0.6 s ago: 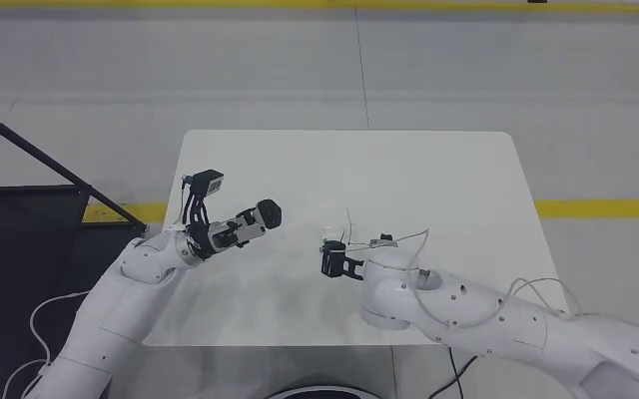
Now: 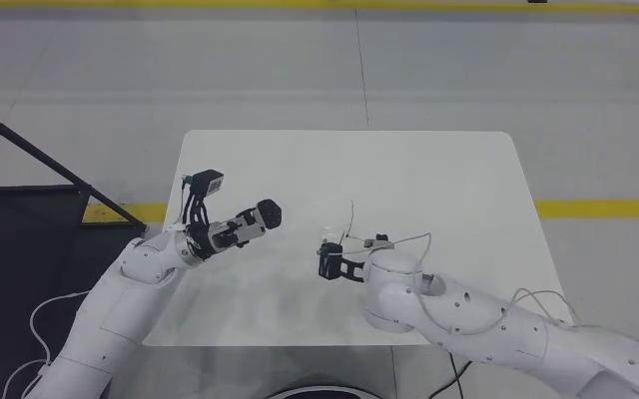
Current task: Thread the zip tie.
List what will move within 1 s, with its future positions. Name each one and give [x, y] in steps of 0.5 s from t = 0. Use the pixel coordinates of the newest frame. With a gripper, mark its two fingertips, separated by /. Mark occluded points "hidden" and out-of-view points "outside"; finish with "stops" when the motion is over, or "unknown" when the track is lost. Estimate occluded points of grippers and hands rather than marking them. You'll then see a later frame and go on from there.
thin zip tie: [350, 229] [343, 235] [340, 242]
robot's right gripper: [376, 248]/[376, 247] [371, 252]/[371, 252] [366, 263]/[366, 245]

